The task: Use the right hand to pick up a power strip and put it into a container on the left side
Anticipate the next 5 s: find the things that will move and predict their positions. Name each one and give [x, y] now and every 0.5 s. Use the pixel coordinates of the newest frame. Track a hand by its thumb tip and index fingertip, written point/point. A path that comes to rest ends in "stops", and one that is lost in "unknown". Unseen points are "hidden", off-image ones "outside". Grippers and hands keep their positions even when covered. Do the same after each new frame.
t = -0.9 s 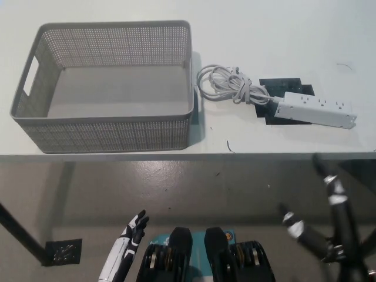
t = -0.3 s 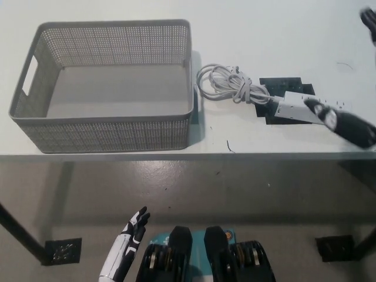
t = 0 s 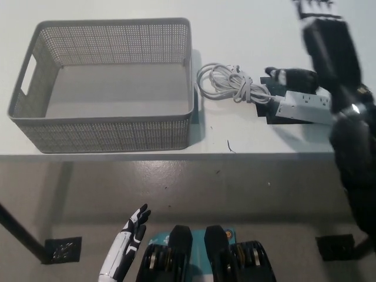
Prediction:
white power strip with bundled cord: [287, 100] [287, 100] [287, 100] [287, 100] [285, 103] [286, 88] [294, 37] [277, 0] [159, 0] [85, 1] [98, 32]
left robot hand: [149, 212]/[146, 204] [148, 212]/[146, 204] [148, 211]/[146, 204] [148, 211]/[146, 204] [148, 211]/[146, 204] [148, 211]/[146, 204] [146, 214]/[146, 201] [144, 218]/[146, 198] [143, 218]/[146, 198] [143, 217]/[145, 196] [142, 215]/[144, 192]
right robot hand: [266, 70]/[293, 0] [263, 100]/[256, 29] [266, 109]/[254, 48] [270, 113]/[257, 59] [272, 114]/[259, 73] [281, 90]/[270, 56] [293, 54]/[284, 18] outside outside outside [89, 6]/[88, 0]

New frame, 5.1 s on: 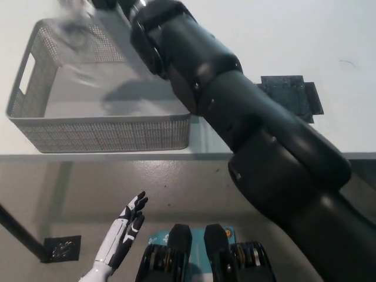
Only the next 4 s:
white power strip with bundled cord: [105, 40] [116, 96] stops
left robot hand: [142, 214]/[144, 192] [142, 214]/[144, 192] [142, 213]/[144, 191] [143, 214]/[145, 192] [144, 216]/[146, 195] [145, 218]/[146, 198] [145, 219]/[146, 200] stops
right robot hand: [89, 6]/[88, 0] [119, 52]/[109, 0] [129, 55]/[130, 7] [123, 46]/[143, 0] outside [240, 25]/[283, 0] [276, 7]/[329, 0] [291, 91]/[323, 3] [268, 226]/[314, 157]

